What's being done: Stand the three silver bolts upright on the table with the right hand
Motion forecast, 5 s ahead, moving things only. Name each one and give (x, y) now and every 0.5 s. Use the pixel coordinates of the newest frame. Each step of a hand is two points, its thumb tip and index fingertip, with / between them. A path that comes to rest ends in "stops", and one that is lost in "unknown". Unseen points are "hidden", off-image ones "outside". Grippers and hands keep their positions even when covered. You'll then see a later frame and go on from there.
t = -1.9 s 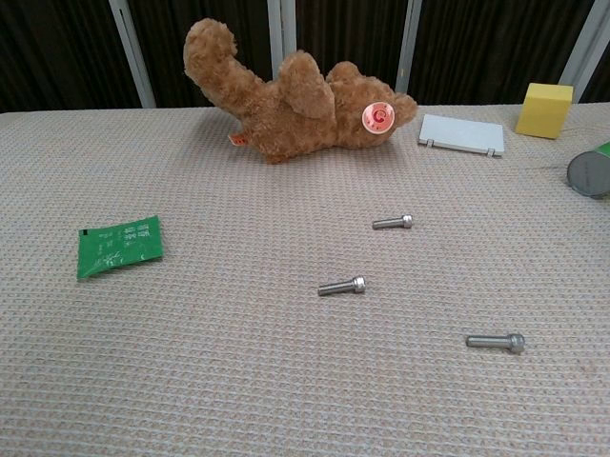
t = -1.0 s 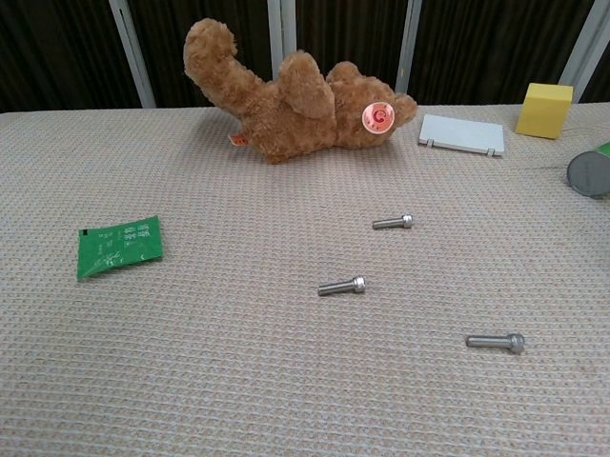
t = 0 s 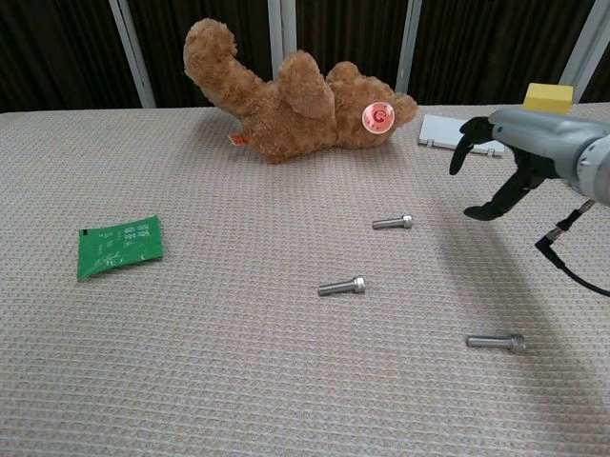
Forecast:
silver bolt: (394, 223) (394, 223) (394, 223) (394, 223) (394, 223) (394, 223) (394, 223) (395, 224) (392, 221) (381, 212) (376, 209)
five-fingered robot hand: (466, 211)/(453, 172) (425, 222)/(417, 192) (397, 225)/(394, 203) (384, 229)/(384, 212) (379, 228)/(381, 215) (376, 228)/(380, 217) (375, 232)/(379, 220) (378, 231)/(383, 220) (375, 223)/(379, 214) (369, 208)/(372, 199) (368, 205)/(372, 194)

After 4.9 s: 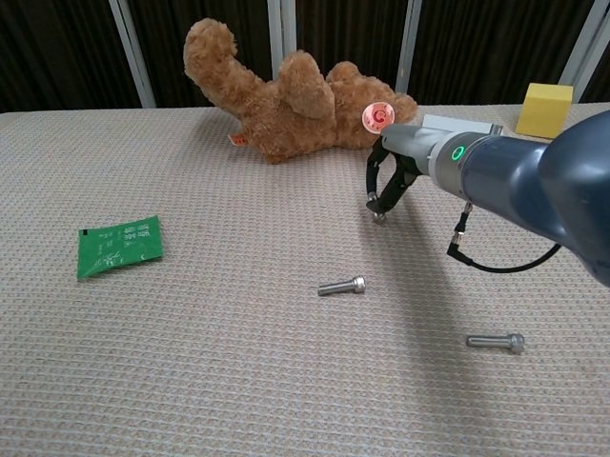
five-fingered robot hand: (368, 205)/(372, 194) (368, 205)/(372, 194) (372, 206)/(375, 195) (375, 206)/(377, 198) (377, 208)/(375, 197) (375, 207)/(367, 188) (374, 223)/(356, 187) (352, 300)/(327, 244) (337, 310)/(323, 268) (325, 303)/(317, 280) (324, 296)/(321, 283)

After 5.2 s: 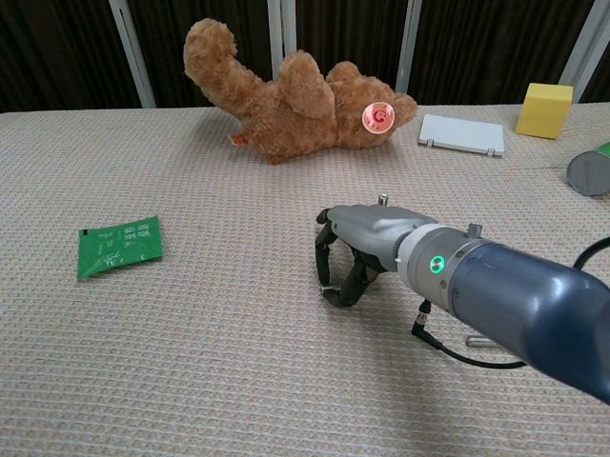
silver bolt: (344, 287) (346, 288) (344, 288) (334, 284) (325, 280) (320, 278) (319, 277) (320, 277) stops
five-fingered robot hand: (325, 293)/(324, 283) (328, 295)/(327, 286) (325, 294)/(324, 285) (316, 283)/(315, 272) (312, 273)/(311, 262) (311, 268)/(311, 257) (311, 265)/(312, 254) (315, 265)/(315, 254) (318, 265)/(317, 254) (322, 265)/(322, 254) (322, 263)/(322, 253)

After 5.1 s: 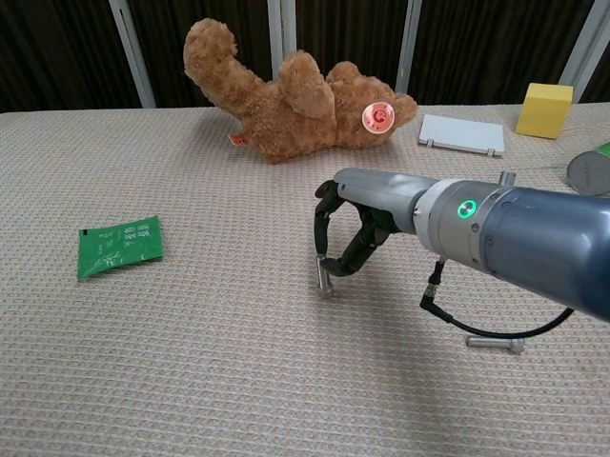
five-fingered robot hand: (322, 263)/(322, 252) (326, 263)/(323, 254) (339, 262)/(327, 242) (400, 264)/(374, 220) (461, 312)/(428, 251) (479, 338)/(451, 284) (479, 342)/(462, 308) (487, 339)/(473, 307) (487, 349)/(474, 316) (486, 353)/(475, 323) (482, 354)/(476, 328)

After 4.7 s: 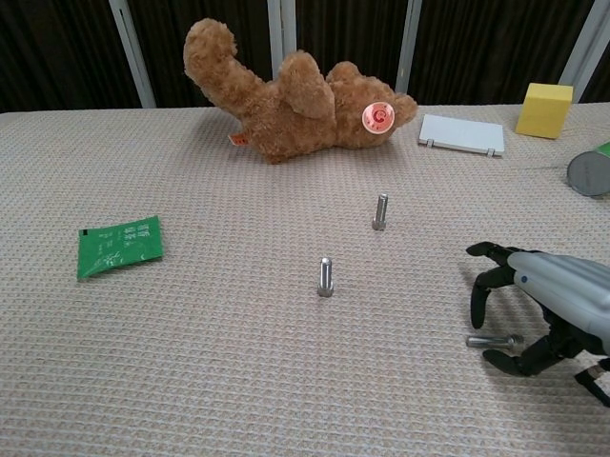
silver bolt: (497, 343) (497, 343) (497, 343) (497, 344) (496, 343) (489, 341) (475, 332) (462, 328) (458, 327) (455, 317) (453, 311)
five-fingered robot hand: (485, 354)/(477, 326) (480, 354)/(475, 329) (476, 348)/(476, 334) (475, 350)/(476, 336) (474, 348)/(474, 333) (467, 344)/(467, 328) (460, 331)/(461, 314) (455, 324)/(455, 306) (454, 322)/(455, 304) (450, 312)/(452, 295) (449, 306)/(451, 289)

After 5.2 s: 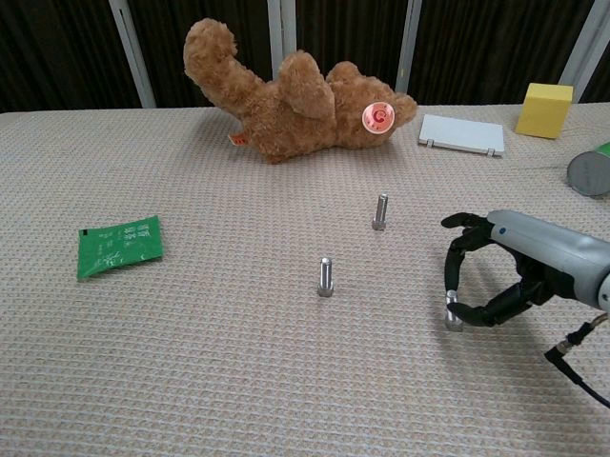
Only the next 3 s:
five-fingered robot hand: (450, 306)/(452, 289) (449, 304)/(451, 287) (451, 303)/(453, 286) (454, 305)/(454, 289) (457, 305)/(449, 291) (477, 303)/(459, 270) (539, 266)/(508, 193)

